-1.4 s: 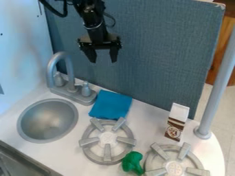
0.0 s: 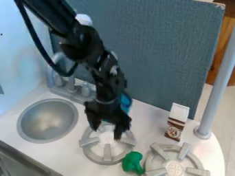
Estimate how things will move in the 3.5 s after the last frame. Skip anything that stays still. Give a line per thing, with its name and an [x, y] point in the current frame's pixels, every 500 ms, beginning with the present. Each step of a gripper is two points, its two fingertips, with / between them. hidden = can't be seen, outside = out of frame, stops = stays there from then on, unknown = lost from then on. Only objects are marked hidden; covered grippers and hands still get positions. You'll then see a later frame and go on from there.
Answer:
green toy broccoli: [133, 163] [133, 163] [133, 163] [134, 164] [136, 152] [141, 122] [144, 112] [143, 115]
black robot gripper: [95, 130]/[117, 140] [106, 152]/[126, 166] [115, 158]/[135, 171] [122, 162]/[140, 173] [126, 150]/[142, 159] [131, 121]/[146, 128] [135, 111]/[149, 117] [134, 114]/[149, 121]

